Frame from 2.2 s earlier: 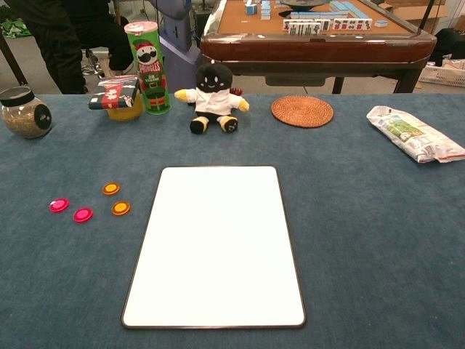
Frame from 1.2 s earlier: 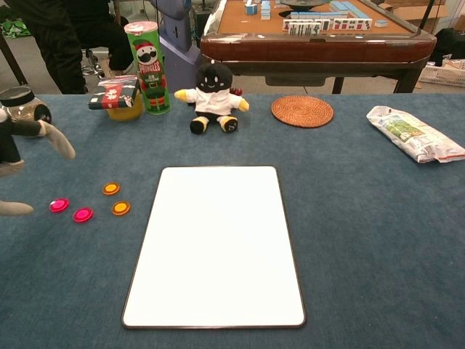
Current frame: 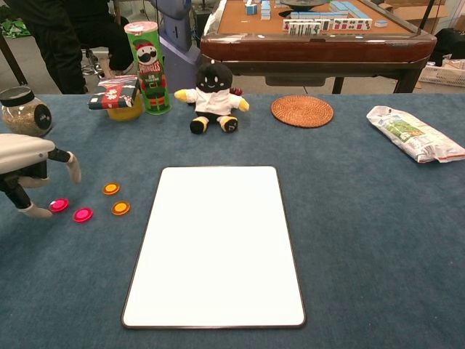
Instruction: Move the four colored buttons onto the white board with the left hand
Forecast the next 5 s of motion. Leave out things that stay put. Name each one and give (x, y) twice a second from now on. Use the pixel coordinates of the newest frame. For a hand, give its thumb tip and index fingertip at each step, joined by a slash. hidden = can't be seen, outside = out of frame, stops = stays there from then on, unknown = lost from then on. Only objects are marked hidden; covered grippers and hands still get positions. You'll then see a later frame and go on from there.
pink round button: (59, 205) (59, 205) (59, 205) (59, 205) (59, 204) (61, 202) (63, 200) (101, 199) (143, 215) (171, 243) (181, 251)
white robot hand: (51, 214)/(77, 182) (50, 213)/(70, 188) (50, 213)/(68, 191) (50, 214)/(65, 194) (52, 213)/(65, 195) (55, 210)/(66, 195) (56, 208)/(68, 192) (93, 208)/(108, 191) (133, 224)/(151, 206) (153, 249)/(186, 217) (136, 242)/(180, 201)

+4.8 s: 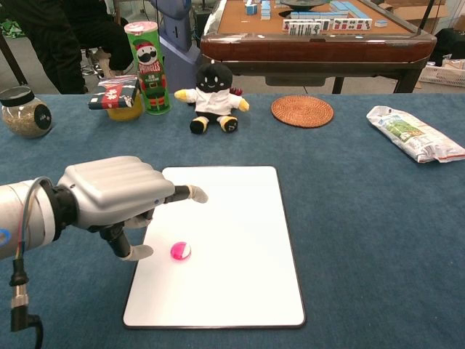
pink round button: hidden (83, 214) (83, 214) (83, 214) (83, 214) (83, 214) (84, 214) (92, 210) (120, 200) (153, 203) (167, 207)
white robot hand: (152, 251)/(206, 200) (113, 228)/(141, 204) (86, 225)/(108, 204) (77, 220)/(94, 204) (74, 221)/(90, 206) (73, 222)/(88, 207) (75, 222)/(89, 207) (85, 217)/(98, 202) (113, 209)/(126, 192) (145, 211)/(157, 195) (159, 215)/(171, 198)

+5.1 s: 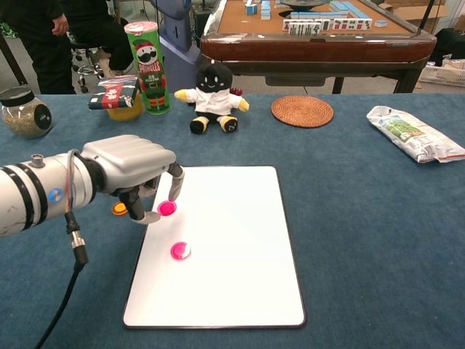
pink round button: (167, 208) (178, 225) stops
yellow round button: (121, 208) (121, 208) (121, 208) (121, 208) (121, 208) (121, 208) (121, 208) (121, 208) (122, 206) (147, 196) (184, 195)
white robot hand: (159, 216)/(171, 199) (159, 217)/(189, 182) (126, 213)/(145, 193) (114, 214)/(131, 198) (114, 215)/(130, 200) (116, 216)/(130, 200) (114, 216)/(127, 200) (113, 216)/(126, 200) (115, 214)/(127, 198) (140, 204)/(152, 187) (178, 203)/(190, 186)

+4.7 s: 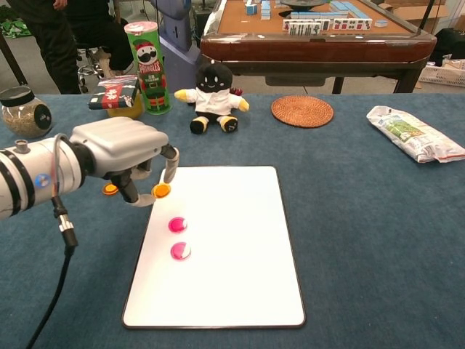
yellow round button: (161, 190) (200, 198) (231, 198) (235, 207) (238, 212) stops
white robot hand: (154, 198)/(167, 182) (193, 207)/(205, 189) (223, 207)/(236, 189) (220, 202)/(245, 170) (188, 193)/(215, 160) (131, 187)/(150, 165) (112, 195)/(129, 175) (110, 198)/(124, 180) (109, 197)/(120, 181) stops

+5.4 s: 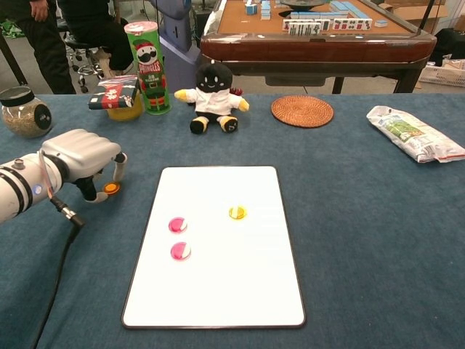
yellow round button: (111, 188) (111, 189) (113, 188) (138, 190) (177, 197) (215, 212) (227, 216) (237, 226) (239, 236) stops
white robot hand: (107, 196)/(116, 180) (106, 195)/(115, 181) (109, 194)/(117, 180) (132, 198)/(143, 182) (169, 207)/(183, 188) (208, 222)/(222, 203) (220, 225)/(233, 206) (229, 229)/(248, 206) (218, 221)/(246, 190) (168, 199)/(199, 162) (90, 172)/(124, 127)

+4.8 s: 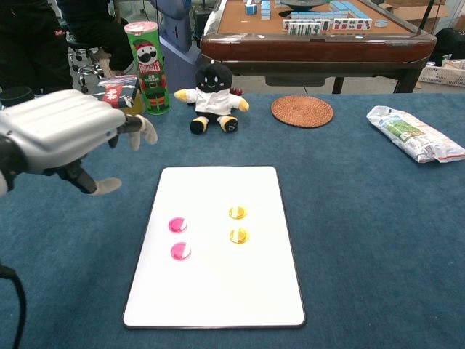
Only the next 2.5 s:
white robot hand: (120, 182)/(154, 142) (44, 156)/(79, 105) (7, 170)/(22, 115) outside outside outside

